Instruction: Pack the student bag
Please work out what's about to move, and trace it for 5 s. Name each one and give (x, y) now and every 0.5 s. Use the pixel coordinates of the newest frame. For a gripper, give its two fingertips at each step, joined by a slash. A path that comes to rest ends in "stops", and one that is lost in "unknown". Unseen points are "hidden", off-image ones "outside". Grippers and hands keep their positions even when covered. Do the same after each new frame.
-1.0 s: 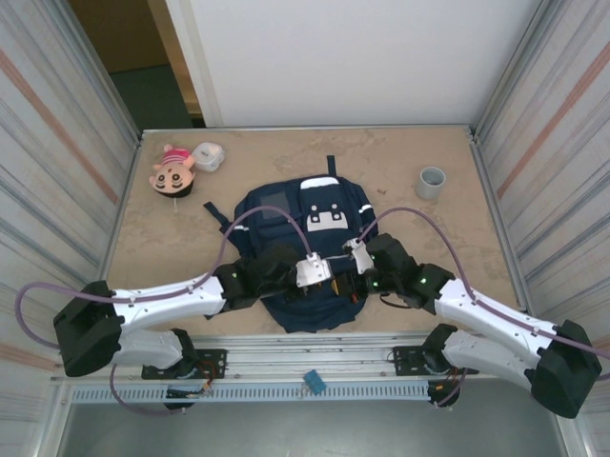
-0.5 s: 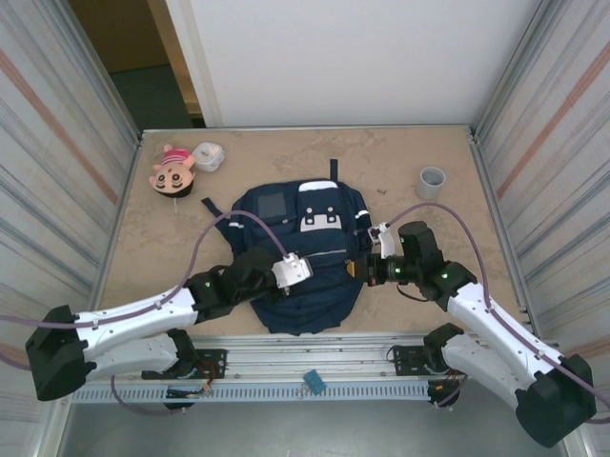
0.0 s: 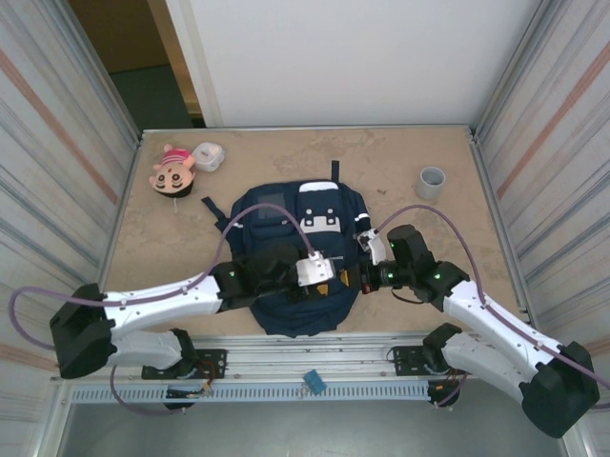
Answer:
navy blue backpack: (299, 254) (299, 257) (299, 260) (298, 261) (298, 261) (298, 260) (300, 255) (307, 233) (312, 218) stops
robot's left gripper: (316, 258)/(324, 283) (326, 266)/(327, 269) (321, 279)/(321, 281) (324, 275)/(326, 289) (276, 223)/(303, 243) (223, 264)/(254, 263) (240, 283)/(253, 280) (253, 262)/(265, 258) (255, 242)/(271, 236) (215, 218)/(248, 212) (183, 233)/(220, 232)
robot's right gripper: (344, 276)/(344, 276) (351, 269)/(351, 269) (351, 264)/(351, 264) (350, 259)/(354, 259) (356, 234)/(383, 236) (336, 271)/(367, 267) (341, 283)/(364, 285) (353, 252)/(374, 259) (352, 233)/(374, 240) (373, 210)/(405, 216) (415, 223)/(450, 230)

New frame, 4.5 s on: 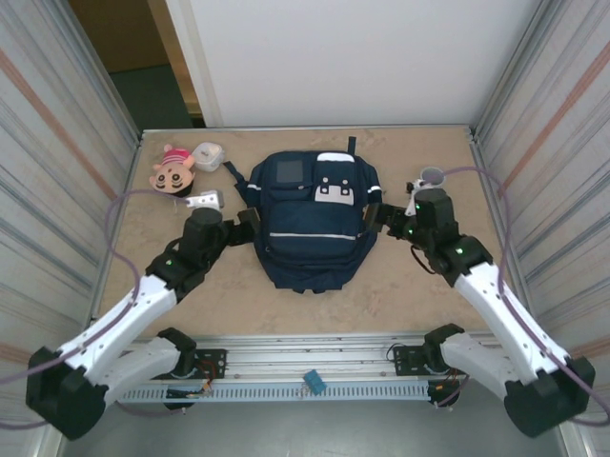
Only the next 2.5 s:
robot's left gripper: (214, 218)/(248, 212) (182, 233)/(220, 232) (171, 242)/(207, 240) (180, 228)/(213, 228) (179, 210)/(212, 210) (180, 212)/(212, 212)
robot's right gripper: (374, 210)/(406, 216) (415, 223)/(451, 231) (416, 226)/(450, 230) (403, 220)/(433, 220) (407, 212)/(437, 213) (407, 212)/(437, 213)

